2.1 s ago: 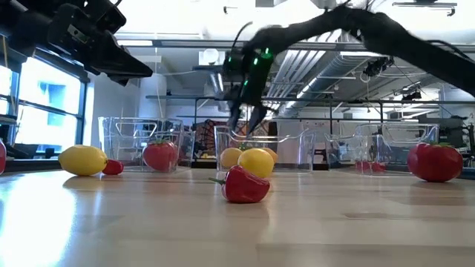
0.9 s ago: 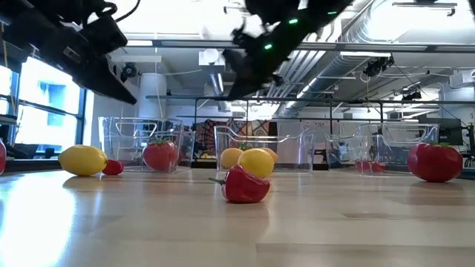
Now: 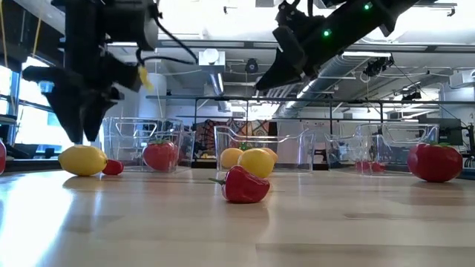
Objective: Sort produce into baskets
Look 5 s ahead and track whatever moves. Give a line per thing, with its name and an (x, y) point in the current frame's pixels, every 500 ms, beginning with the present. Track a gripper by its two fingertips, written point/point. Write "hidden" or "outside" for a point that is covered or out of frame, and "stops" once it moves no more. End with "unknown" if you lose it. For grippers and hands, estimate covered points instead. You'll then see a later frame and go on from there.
yellow lemon: (83, 160) (82, 160) (82, 156) (151, 105) (183, 118) (214, 132) (234, 138) (236, 136) (238, 138) (237, 159) (241, 159)
robot's left gripper: (91, 140)/(76, 142) (93, 151)/(74, 157) (95, 151)/(79, 155) (158, 103)/(151, 101) (221, 93)/(222, 94) (238, 124)/(239, 126) (234, 137)/(235, 138) (236, 131)/(237, 132) (237, 131)/(239, 132) (244, 129)/(246, 129) (256, 116)/(260, 116)
robot's right gripper: (256, 88)/(256, 88) (256, 88)/(256, 88) (256, 88)/(256, 88) (262, 78)/(262, 78) (275, 69)/(275, 69) (276, 70)/(276, 70) (276, 71)/(276, 71) (277, 72)/(277, 72) (280, 74)/(280, 74) (283, 82)/(283, 82) (286, 93)/(286, 93)

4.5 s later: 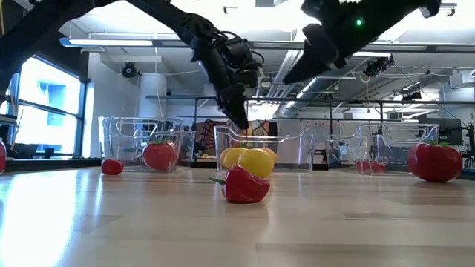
yellow lemon: (255, 163) (255, 163) (255, 163) (255, 163) (255, 163) (255, 163) (255, 163) (248, 163) (236, 163) stops
small red pepper: hidden hidden hidden hidden hidden hidden hidden hidden (251, 122) (312, 113) (355, 140)
robot's left gripper: (244, 129)/(246, 129) (256, 116)/(260, 116) (265, 112)/(267, 113) (254, 99)/(254, 99) (214, 72)/(214, 72) (191, 51)/(190, 51) (191, 53)/(190, 53) (191, 55)/(190, 54) (191, 56)/(190, 55) (190, 56)/(190, 56) (191, 52)/(190, 52)
robot's right gripper: (283, 82)/(283, 82) (286, 93)/(286, 93) (288, 106)/(288, 106) (284, 118)/(284, 118) (279, 114)/(279, 114) (252, 130)/(262, 132) (242, 157)/(253, 157) (242, 168)/(248, 168) (242, 139)/(244, 139) (324, 103)/(327, 102) (354, 145)/(357, 145)

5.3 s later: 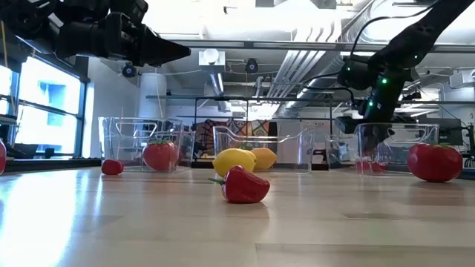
small red pepper: (367, 152) (369, 161) (370, 167) stops
red tomato: (435, 162) (435, 162) (435, 162) (435, 162) (435, 162) (435, 162) (409, 153) (346, 130) (254, 97) (190, 88) (156, 102)
robot's left gripper: (191, 52)/(190, 52) (191, 53)/(190, 52) (191, 53)/(190, 52) (191, 55)/(190, 54) (191, 53)/(190, 53) (191, 53)/(190, 52) (191, 53)/(190, 53) (185, 50)/(184, 50) (163, 30)/(163, 30) (154, 20)/(154, 20) (144, 10)/(144, 10)
robot's right gripper: (362, 152)/(365, 152) (368, 155)/(372, 155) (356, 132)/(373, 129) (370, 100)/(383, 101) (431, 129)/(448, 125) (429, 162)/(445, 156) (426, 164)/(438, 159) (357, 130)/(369, 134) (245, 84)/(256, 96) (179, 83)/(194, 88) (150, 92)/(165, 95)

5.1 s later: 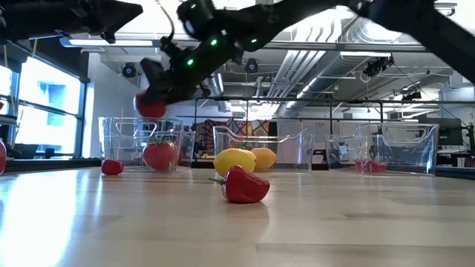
red tomato: (151, 105) (144, 120) (135, 137) (125, 153) stops
robot's right gripper: (145, 100)/(160, 102) (133, 118)/(148, 120) (134, 124)/(151, 128) (135, 121)/(155, 124) (150, 110)/(150, 110) (145, 108)/(145, 108) (144, 114)/(144, 114) (150, 151)/(150, 151) (224, 123)/(224, 123) (398, 98)/(398, 98) outside

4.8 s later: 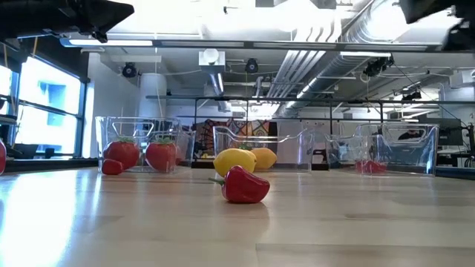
yellow lemon: hidden hidden hidden hidden hidden hidden (278, 133) (281, 146) (280, 160) stops
robot's left gripper: (135, 10)/(135, 10) (135, 11)/(135, 11) (135, 11)/(135, 11) (135, 11)/(135, 11) (135, 11)/(135, 10) (135, 12)/(135, 12) (139, 17)/(139, 17) (143, 21)/(143, 21) (145, 26)/(145, 26) (146, 39)/(146, 39) (145, 60)/(145, 60)
robot's right gripper: outside outside outside outside (352, 112)/(351, 111) (273, 109)/(281, 110) (273, 142)/(281, 141) (275, 154)/(286, 152) (274, 153)/(288, 149) (259, 125)/(261, 125) (264, 91)/(264, 91)

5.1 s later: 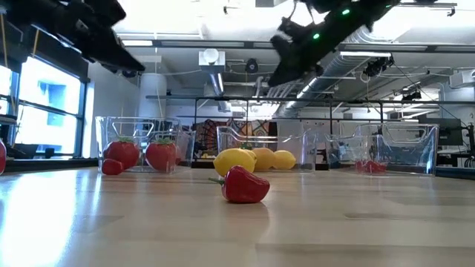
small red pepper: (112, 167) (112, 167) (112, 167) (112, 167) (111, 168) (96, 167) (96, 167) (94, 167) (87, 167) (84, 165) (82, 163)
clear plastic basket: (145, 145) (145, 145) (145, 145) (145, 145) (145, 145) (145, 145) (146, 145) (147, 145) (150, 145) (155, 145) (160, 145)
robot's left gripper: (143, 70)/(143, 70) (115, 112)/(115, 112) (115, 148)/(108, 153) (116, 160)/(109, 167) (109, 164)/(105, 168) (102, 157)/(101, 157) (96, 146)/(90, 152) (103, 154)/(98, 163) (97, 163)/(92, 169) (92, 166)/(90, 168) (90, 158)/(88, 159)
robot's right gripper: (268, 85)/(268, 85) (278, 81)/(278, 81) (278, 81)/(278, 81) (278, 81)/(278, 81) (278, 81)/(278, 81) (277, 82)/(277, 82) (278, 83)/(278, 83) (277, 83)/(277, 83) (277, 83)/(277, 83) (278, 85)/(278, 85) (281, 79)/(281, 79)

